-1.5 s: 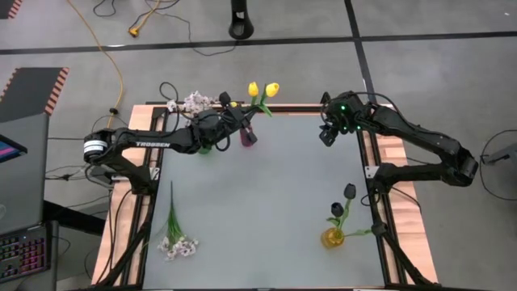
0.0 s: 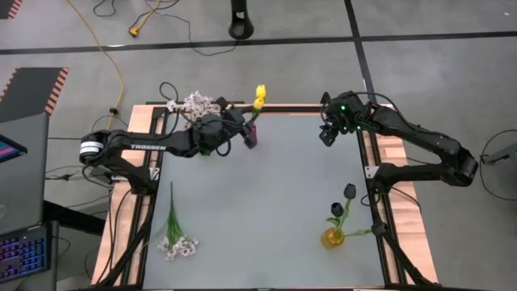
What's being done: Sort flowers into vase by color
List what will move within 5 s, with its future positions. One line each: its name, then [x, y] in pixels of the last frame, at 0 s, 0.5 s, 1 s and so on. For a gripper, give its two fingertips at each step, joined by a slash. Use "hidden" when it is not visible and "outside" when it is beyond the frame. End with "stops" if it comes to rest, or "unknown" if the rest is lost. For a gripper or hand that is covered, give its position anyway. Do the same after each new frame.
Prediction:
robot's left gripper: [254, 107]/[259, 113] [256, 108]/[260, 115] [258, 114]/[262, 120] stops
robot's right gripper: [320, 128]/[325, 121] [320, 128]/[325, 121] [320, 128]/[325, 121] [320, 128]/[325, 121] [316, 122]/[322, 116] [299, 125]/[302, 117] [294, 131]/[297, 123] [281, 130]/[283, 122] [274, 137]/[277, 130] [261, 136]/[264, 124] [255, 134]/[259, 120]

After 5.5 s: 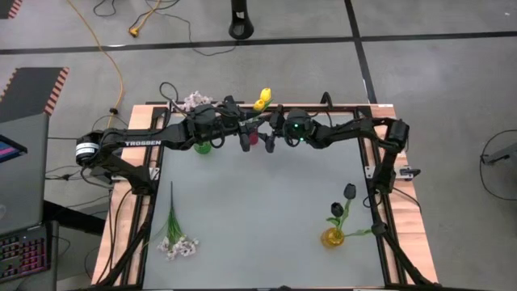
robot's left gripper: [261, 113]/[265, 119] [261, 113]/[265, 119] [261, 113]/[265, 119] [262, 105]/[265, 111] [258, 102]/[261, 109] [228, 109]/[231, 117] [201, 150]/[202, 158] [195, 167]/[195, 174] [191, 178]/[190, 186] [185, 195]/[183, 203] [179, 207]/[175, 214]

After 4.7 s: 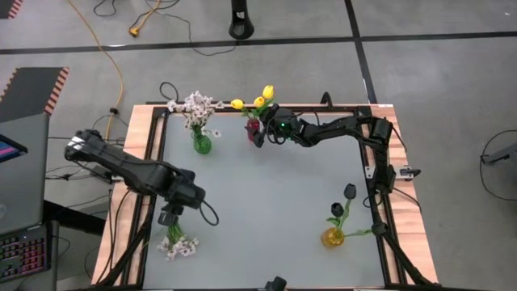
white blossom sprig: [175, 233] [175, 233] [175, 233] [175, 233] [173, 233] [173, 233] [173, 233] [175, 232] [186, 226] [201, 204] [217, 180]
robot's left gripper: [185, 202]/[182, 209] [178, 209]/[174, 216] [178, 212]/[172, 217] [173, 208]/[167, 212] [175, 205]/[169, 209] [173, 208]/[169, 212] [169, 205]/[161, 212] [176, 205]/[168, 213] [174, 209]/[174, 210] [183, 209]/[183, 209] [209, 186]/[209, 186]
robot's right gripper: [245, 127]/[254, 113] [245, 128]/[253, 113] [257, 137]/[264, 121] [267, 148]/[273, 131] [267, 155]/[271, 137] [267, 155]/[271, 137] [267, 155]/[271, 137] [267, 155]/[271, 137] [270, 154]/[274, 136] [283, 152]/[287, 133] [293, 156]/[297, 138]

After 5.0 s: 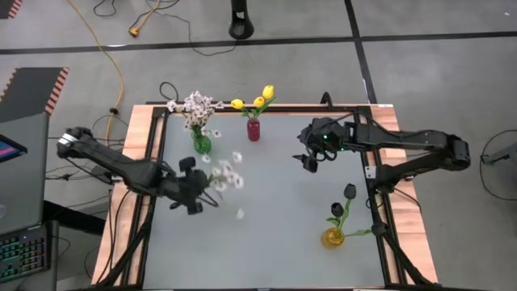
white blossom sprig: [217, 180] [188, 156] [163, 135] [153, 132] [156, 132] [160, 134] [166, 133] [172, 131] [181, 130] [192, 129] [195, 130]
robot's left gripper: [209, 186]/[209, 186] [202, 149]/[202, 149] [183, 133]/[183, 133] [178, 128]/[178, 128] [179, 130]/[179, 130] [181, 132]/[181, 132] [185, 133]/[185, 133] [186, 133]/[186, 133] [191, 131]/[191, 131] [192, 132]/[199, 135] [189, 135]/[197, 141]

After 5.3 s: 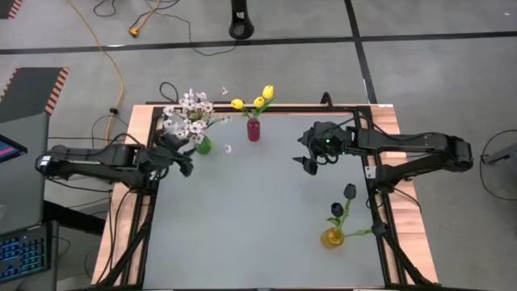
robot's left gripper: [190, 141]/[196, 148] [188, 148]/[192, 155] [187, 158]/[190, 166] [176, 158]/[178, 166] [192, 163]/[192, 171] [204, 174]/[204, 175] [210, 175]/[210, 175] [211, 163]/[211, 163] [201, 162]/[201, 162] [198, 160]/[198, 160] [195, 150]/[195, 150]
robot's right gripper: [293, 159]/[298, 141] [299, 152]/[304, 134] [310, 147]/[315, 128] [319, 144]/[324, 124] [323, 151]/[324, 137] [313, 159]/[313, 157] [306, 164]/[306, 162] [306, 160]/[306, 159] [311, 159]/[311, 158] [317, 163]/[317, 162] [324, 166]/[324, 165]

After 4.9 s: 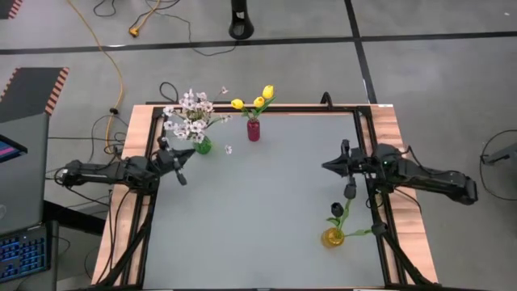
robot's left gripper: [195, 151]/[195, 151] [196, 152]/[196, 152] [198, 157]/[198, 157] [201, 167]/[201, 167] [202, 176]/[202, 176] [202, 169]/[202, 169] stops

